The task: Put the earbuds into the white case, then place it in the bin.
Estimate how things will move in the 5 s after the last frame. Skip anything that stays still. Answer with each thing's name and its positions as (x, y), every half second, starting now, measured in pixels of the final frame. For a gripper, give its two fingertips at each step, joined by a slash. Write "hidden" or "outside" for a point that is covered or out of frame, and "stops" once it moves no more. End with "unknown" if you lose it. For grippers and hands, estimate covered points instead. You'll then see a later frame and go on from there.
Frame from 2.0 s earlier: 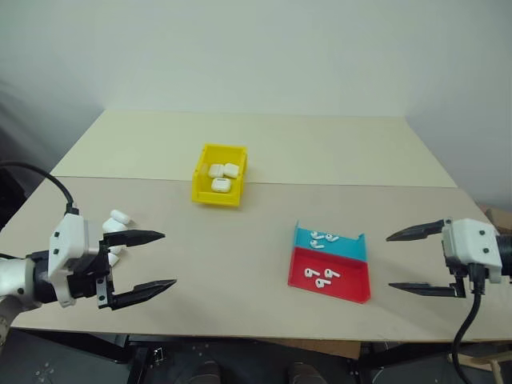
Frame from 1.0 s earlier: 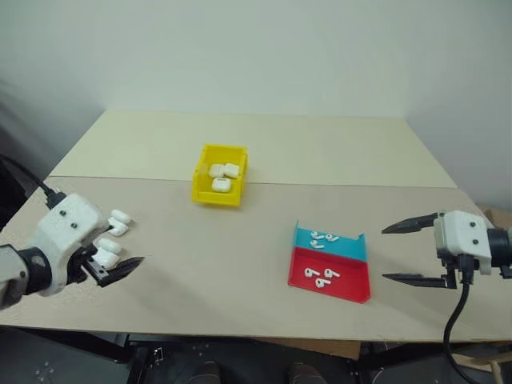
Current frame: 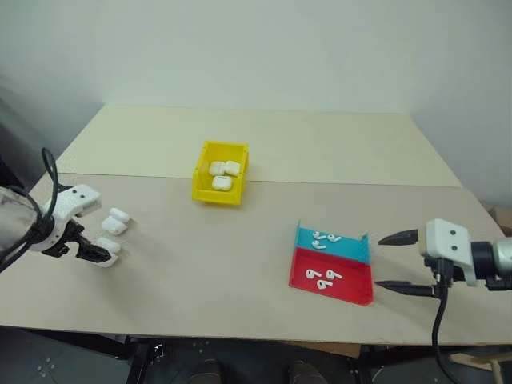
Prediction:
white earbud case: (106, 254) (106, 254) (106, 254) (106, 251) (183, 214) (221, 229) (236, 257) stops
left gripper: (90, 222)/(111, 257) (93, 230)/(114, 266) (101, 236)/(122, 269) (98, 244)/(116, 265) (177, 207)/(194, 230) (217, 218)/(236, 248) (234, 243)/(253, 277) stops
right gripper: (378, 243)/(374, 282) (381, 245)/(376, 284) (384, 242)/(378, 280) (381, 243)/(374, 281) (381, 236)/(382, 278) (345, 249)/(347, 289) (326, 262)/(326, 294) (322, 267)/(322, 290) (320, 271)/(322, 288) stops

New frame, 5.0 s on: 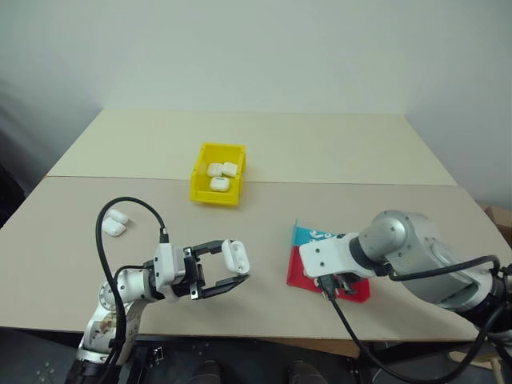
white earbud case: (235, 257) (237, 259) (236, 259) (236, 259) (238, 261) (238, 260) (251, 241) (270, 236) (277, 235) (275, 238) (276, 240)
white earbud: (322, 282) hidden hidden hidden hidden hidden (317, 238) (306, 174) (302, 199) (282, 219) (281, 226)
left gripper: (233, 243)/(250, 275) (234, 246)/(250, 277) (234, 246)/(250, 277) (234, 246)/(250, 277) (236, 246)/(251, 278) (236, 246)/(251, 278) (249, 225)/(268, 262) (267, 219)/(288, 262) (274, 217)/(296, 264) (273, 218)/(294, 266) (273, 221)/(293, 269)
right gripper: (320, 274)/(321, 288) (319, 275)/(320, 289) (319, 275)/(320, 288) (319, 276)/(320, 288) (321, 279)/(321, 286) (321, 279)/(322, 286) (315, 232)/(313, 244) (299, 166)/(296, 183) (293, 190)/(292, 210) (274, 210)/(275, 230) (275, 205)/(277, 236)

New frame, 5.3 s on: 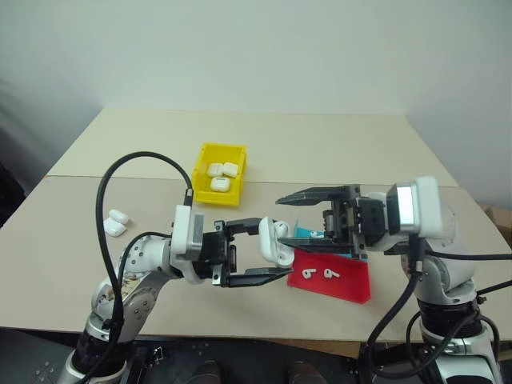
white earbud case: (276, 242) (253, 265) (238, 286) (238, 290) (238, 288) (238, 287) (238, 287) (241, 276) (264, 236) (275, 216) (279, 210)
white earbud: (281, 230) (258, 254) (243, 276) (242, 279) (242, 277) (243, 276) (242, 276) (245, 264) (266, 224) (278, 205) (282, 199)
white earbud: hidden (331, 238) (331, 238) (331, 238) (331, 238) (331, 238) (331, 238) (331, 220) (327, 165) (320, 176) (300, 197)
left gripper: (274, 222)/(293, 270) (253, 246)/(266, 290) (241, 268)/(248, 308) (240, 271)/(247, 311) (241, 270)/(248, 309) (241, 269)/(249, 308) (241, 269)/(248, 308) (242, 257)/(252, 296) (260, 219)/(279, 260) (271, 201)/(292, 242) (275, 196)/(298, 236)
right gripper: (275, 202)/(278, 240) (307, 208)/(309, 235) (328, 217)/(329, 234) (328, 227)/(330, 241) (329, 230)/(330, 243) (329, 232)/(330, 242) (330, 234)/(330, 241) (328, 216)/(328, 224) (324, 161)/(320, 173) (317, 171)/(312, 186) (299, 191)/(292, 206)

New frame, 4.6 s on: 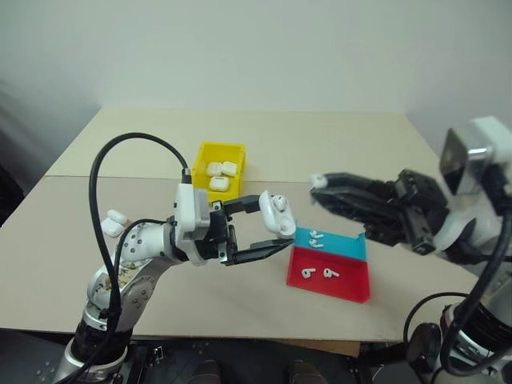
white earbud case: (277, 214) (280, 210) (280, 209) (279, 212) (300, 219) (308, 222) (308, 224) (286, 193) hidden hidden hidden
white earbud: (279, 202) (282, 198) (283, 197) (283, 201) (304, 209) hidden hidden hidden hidden hidden hidden
white earbud: (318, 182) (295, 201) (292, 207) (289, 218) (308, 226) (316, 231) hidden hidden hidden hidden hidden
closed white earbud case: (221, 184) (221, 184) (221, 184) (221, 184) (221, 184) (221, 184) (221, 184) hidden (227, 182) stops
left gripper: (273, 198)/(294, 240) (276, 195)/(299, 235) (277, 195)/(300, 235) (276, 197)/(298, 237) (298, 204)/(313, 243) (304, 207)/(319, 244) (303, 209)/(316, 245) (281, 181)/(297, 212) (221, 164)/(240, 169) (203, 169)/(235, 166) (186, 185)/(219, 194)
right gripper: (315, 177)/(310, 192) (294, 194)/(287, 210) (291, 201)/(284, 216) (290, 206)/(284, 225) (297, 175)/(296, 181) (286, 205)/(286, 209) (291, 217)/(290, 220) (316, 175)/(316, 177) (327, 201)/(327, 204) (333, 210)/(333, 212) (347, 223)/(347, 225)

